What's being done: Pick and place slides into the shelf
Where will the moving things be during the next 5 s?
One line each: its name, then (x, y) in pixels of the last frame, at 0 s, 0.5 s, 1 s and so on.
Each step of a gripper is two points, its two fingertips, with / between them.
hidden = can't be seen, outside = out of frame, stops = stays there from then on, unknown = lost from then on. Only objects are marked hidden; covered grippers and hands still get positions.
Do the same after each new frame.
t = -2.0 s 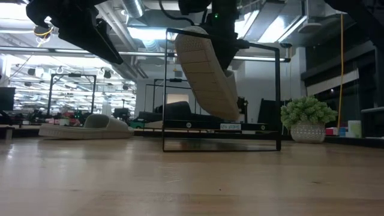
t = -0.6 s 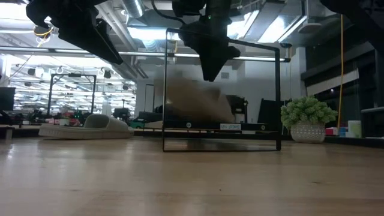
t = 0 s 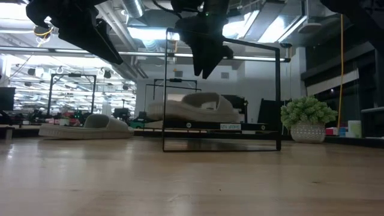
robot's left gripper: (121, 62)/(115, 61) (121, 62)/(116, 61) (123, 60)/(118, 58) (123, 60)/(118, 58) (140, 58)/(133, 58) (154, 73)/(144, 77) (162, 88)/(151, 95) (167, 97)/(157, 106) (165, 100)/(158, 106) (162, 104)/(162, 105) (162, 99)/(161, 99)
robot's right gripper: (199, 79)/(206, 82) (208, 47)/(210, 49) (208, 56)/(208, 56) (223, 60)/(223, 60) (256, 50)/(256, 50) (267, 56)/(267, 57) (267, 56)/(267, 57) (268, 58)/(268, 58) stops

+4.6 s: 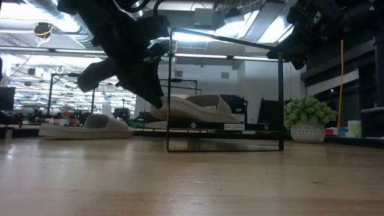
black metal shoe shelf: (217, 99) (217, 99) (217, 99) (216, 99) (212, 99) stops
robot's left gripper: (162, 104)/(162, 105) (161, 96)/(161, 96) (155, 94)/(155, 94) (152, 100)/(152, 100) (142, 104)/(142, 104) (158, 87)/(158, 87) (159, 89)/(159, 89) (152, 98)/(152, 98) (146, 102)/(146, 102) (144, 106)/(142, 107) (145, 105)/(142, 107)

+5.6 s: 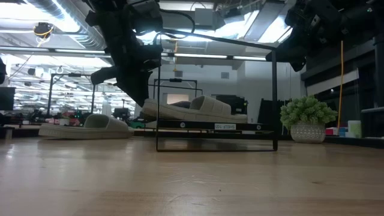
robot's left gripper: (147, 105)/(144, 106) (149, 103)/(143, 106) (150, 101)/(142, 107) (147, 101)/(138, 107) (137, 100)/(130, 105) (132, 105)/(132, 106) (140, 104)/(140, 104) (142, 105)/(142, 105) (127, 88)/(127, 88) (84, 95)/(84, 95) (63, 112)/(63, 112)
robot's right gripper: (267, 62)/(267, 62) (268, 61)/(268, 62) (268, 61)/(268, 62) (268, 61)/(268, 61) (268, 61)/(268, 61) (268, 61)/(268, 61) (268, 61)/(268, 62) (268, 61)/(268, 62) (268, 61)/(268, 62) (268, 63)/(268, 63) (264, 76)/(264, 76)

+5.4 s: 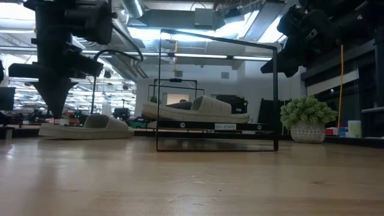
beige slide sandal: (88, 128) (88, 128) (88, 128) (88, 128) (88, 128) (89, 128) (89, 128) (94, 115) (106, 81) (133, 58) (166, 47)
robot's left gripper: (57, 116)/(57, 116) (61, 116)/(61, 116) (69, 112)/(66, 115) (64, 119)/(59, 123) (71, 120)/(69, 124) (61, 131)/(61, 135) (64, 133)/(64, 136) (60, 131)/(60, 131) (77, 83)/(77, 84) (110, 55)/(110, 55) (128, 48)/(128, 48)
robot's right gripper: (262, 74)/(262, 74) (262, 72)/(261, 73) (262, 72)/(261, 73) (264, 69)/(263, 69) (264, 69)/(263, 69) (264, 69)/(263, 70) (264, 69)/(263, 70) (264, 69)/(263, 70) (264, 69)/(263, 70) (261, 64)/(261, 64) (259, 42)/(258, 42)

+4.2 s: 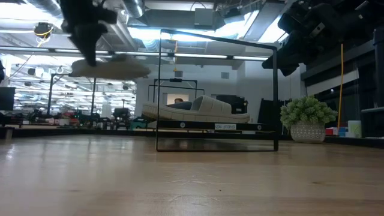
beige slide sandal: (110, 68) (149, 51) (177, 44) (195, 55) (212, 71) (209, 85) (208, 100) (210, 102) (211, 103) (212, 104) (213, 107)
robot's left gripper: (92, 67)/(92, 67) (120, 51)/(121, 51) (136, 45)/(136, 45) (149, 60)/(149, 60) (161, 70)/(161, 70) (158, 83)/(158, 83) (155, 97)/(155, 97) (158, 100)/(158, 100) (160, 100)/(159, 100) (166, 98)/(165, 98) (170, 98)/(167, 100)
robot's right gripper: (264, 69)/(263, 70) (258, 58)/(258, 59) (264, 34)/(264, 34) (281, 35)/(280, 35) (288, 37)/(287, 37) (288, 38)/(288, 39) (289, 40)/(289, 40) (290, 41)/(289, 42) (291, 44)/(290, 44) (296, 43)/(295, 43) (296, 42)/(295, 43)

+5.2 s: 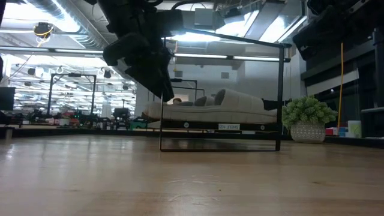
robot's left gripper: (171, 98)/(167, 100) (168, 87)/(162, 90) (155, 52)/(152, 52) (147, 53)/(147, 53) (135, 62)/(135, 62) (114, 62)/(114, 62) (107, 55)/(107, 55) (105, 63)/(105, 63) (107, 64)/(107, 64) (110, 64)/(110, 64) (111, 69)/(111, 69)
robot's right gripper: (296, 42)/(295, 43) (295, 41)/(295, 41) (294, 38)/(293, 38) (297, 29)/(296, 29) (297, 46)/(297, 47) (304, 30)/(303, 30) (307, 41)/(307, 41) (302, 51)/(302, 51) (297, 65)/(296, 65) (297, 67)/(297, 68) (306, 61)/(305, 62)

